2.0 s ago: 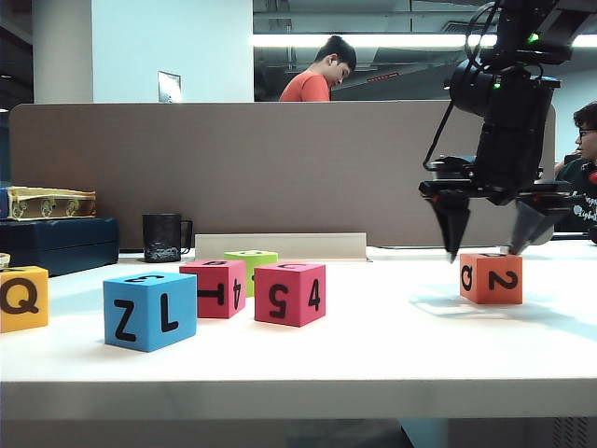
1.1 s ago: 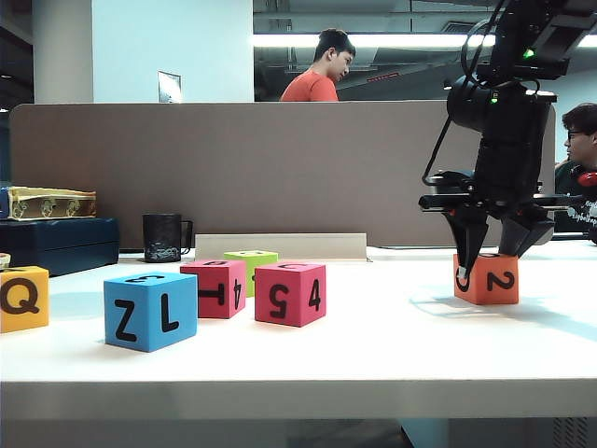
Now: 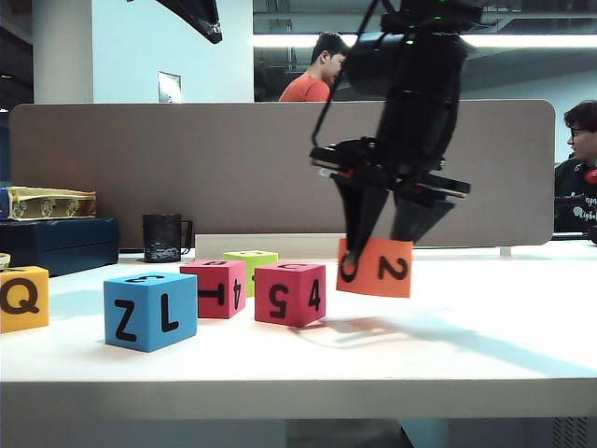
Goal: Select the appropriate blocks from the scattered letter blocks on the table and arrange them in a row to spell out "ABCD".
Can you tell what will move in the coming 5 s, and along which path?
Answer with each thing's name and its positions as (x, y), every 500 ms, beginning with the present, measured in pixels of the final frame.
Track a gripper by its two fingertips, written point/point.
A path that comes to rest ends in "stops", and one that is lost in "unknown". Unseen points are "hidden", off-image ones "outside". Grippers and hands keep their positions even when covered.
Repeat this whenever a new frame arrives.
orange letter block: (375, 267) (352, 285) (333, 282) (342, 284) (357, 288) (364, 289) (373, 288) stops
pink block marked 5: (290, 294) (280, 293) (270, 293) stops
robot's left gripper: (216, 43)/(217, 42) (215, 43)/(216, 42) (215, 43)/(216, 42) (215, 43)/(217, 42) (215, 44)/(216, 42) (215, 44)/(216, 42) (215, 44)/(216, 42) (215, 44)/(216, 42) (215, 44)/(216, 42) (176, 55)/(178, 55) (107, 88)/(109, 88)
robot's right gripper: (361, 264)/(389, 267) (331, 279)/(359, 282) (312, 275)/(339, 279) (331, 281)/(358, 282) (326, 285)/(371, 286) (304, 281)/(375, 286) (329, 285)/(394, 280) (331, 285)/(396, 279) (315, 253)/(379, 250) (344, 222)/(364, 220) (349, 119)/(350, 119)

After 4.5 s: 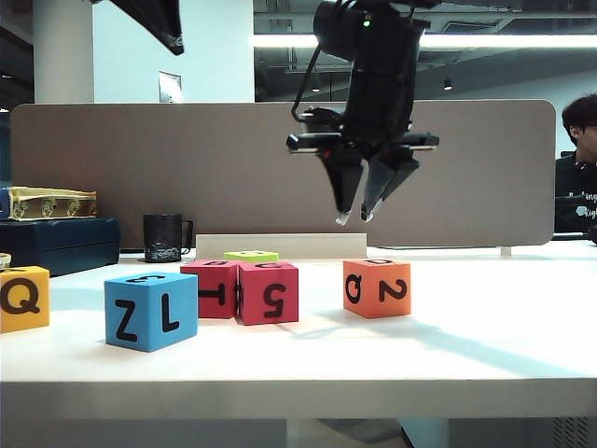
yellow letter block: (14, 300) (14, 300) (14, 300) (14, 300) (14, 300) (14, 300) (14, 300) (14, 300) (41, 290) (102, 273) (133, 273)
robot's left gripper: (180, 55)/(182, 54) (117, 80)/(118, 79) (82, 172)/(84, 172) (50, 160)/(52, 160) outside outside/(35, 223) outside/(35, 266) outside/(28, 299) (23, 283)/(42, 294) (93, 257)/(110, 267) (130, 273)/(145, 283)
robot's right gripper: (340, 224)/(365, 221) (349, 134)/(350, 134) (324, 26)/(325, 27) (331, 34)/(332, 34) (303, 23)/(304, 24) (302, 23)/(303, 24) (302, 23)/(303, 23) (302, 23)/(303, 23) (299, 21)/(301, 22) (297, 20)/(298, 20) (294, 24)/(296, 24)

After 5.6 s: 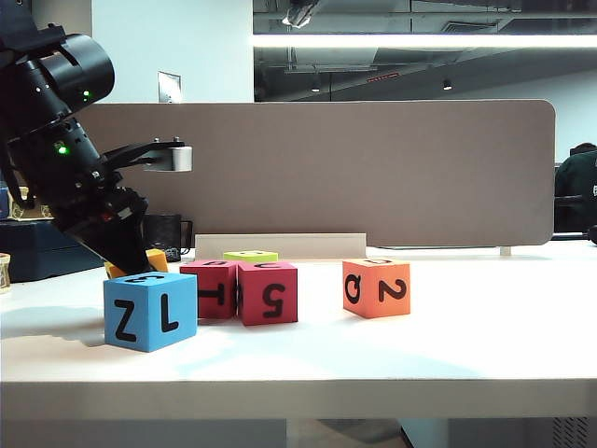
robot's left gripper: (132, 270)/(147, 279) (127, 271)/(148, 284) (123, 270)/(149, 286) (109, 287)/(138, 306) (107, 245)/(139, 264) (96, 262)/(129, 275) (98, 239)/(136, 239) (138, 168)/(152, 166) (201, 181)/(202, 181) (225, 229)/(226, 228) (234, 258)/(235, 258)
robot's right gripper: (294, 24)/(296, 24) (295, 24)/(296, 24) (295, 24)/(296, 24) (295, 24)/(296, 24) (295, 24)/(296, 24) (293, 22)/(295, 23) (295, 23)/(297, 24) (334, 74)/(335, 74) (339, 78)/(340, 78) (330, 76)/(332, 76) (330, 76)/(332, 76)

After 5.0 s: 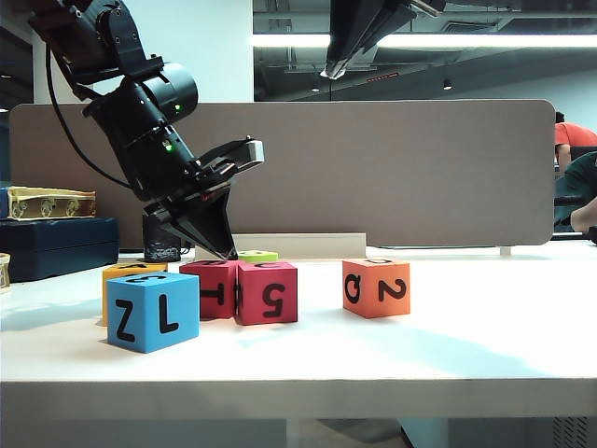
orange letter block: (377, 288) (377, 288) (377, 288) (377, 288) (377, 288) (377, 288) (377, 288) (377, 288) (371, 288) (355, 287) (335, 289)
pink block marked T: (213, 289) (205, 290) (197, 291) (189, 291) stops
yellow letter block: (135, 294) (135, 294) (128, 295) (117, 296) stops
robot's left gripper: (233, 259)/(235, 259) (220, 267)/(221, 267) (204, 268)/(205, 268) (196, 255)/(197, 255) (196, 248)/(197, 248) (266, 241)/(268, 241) (219, 226)/(220, 226) (97, 187)/(98, 187) (108, 185)/(109, 185) (108, 166)/(109, 166) (108, 166)/(109, 166)
robot's right gripper: (330, 75)/(332, 76) (330, 75)/(331, 76) (330, 75)/(331, 76) (330, 75)/(331, 76) (331, 75)/(332, 76) (350, 82)/(351, 83) (399, 95)/(400, 95) (422, 192)/(423, 192) (413, 269)/(414, 269) (381, 276)/(382, 277) (365, 286)/(366, 286)

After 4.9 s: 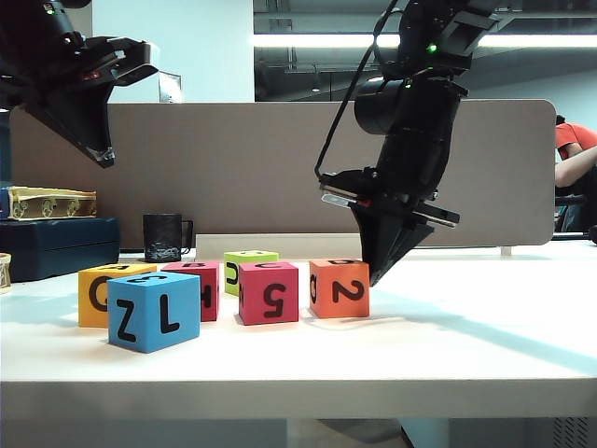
orange letter block: (340, 288) (300, 291) stops
pink block marked 5: (268, 293) (246, 295) (245, 295) (245, 295) (245, 295) (245, 295) (245, 295) (246, 295) (251, 296) stops
robot's left gripper: (108, 166)/(109, 166) (108, 166)/(109, 166) (108, 166)/(109, 166) (117, 157)/(118, 157) (97, 228)/(98, 227) (176, 237)/(177, 236) (190, 248)/(192, 248) (193, 256)/(194, 256) (196, 261)/(198, 261) (195, 260)/(197, 260) (199, 238)/(201, 237)
robot's right gripper: (368, 287)/(369, 287) (329, 283)/(330, 283) (350, 285)/(352, 285) (332, 205)/(333, 205) (290, 177)/(291, 178) (281, 170)/(282, 170) (282, 165)/(283, 165) stops

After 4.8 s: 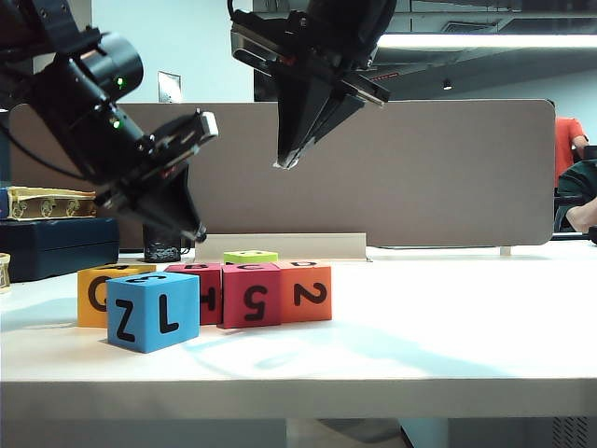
blue letter block: (153, 312) (153, 312) (150, 314) (148, 315) (145, 317) stops
robot's left gripper: (201, 241)/(202, 241) (193, 263)/(195, 263) (195, 270)/(196, 269) (192, 273)/(193, 273) (191, 274)/(193, 274) (195, 275)/(197, 274) (199, 248)/(201, 248) (139, 233)/(140, 233) (125, 256)/(126, 256) (121, 264)/(122, 264) (116, 270)/(118, 270)

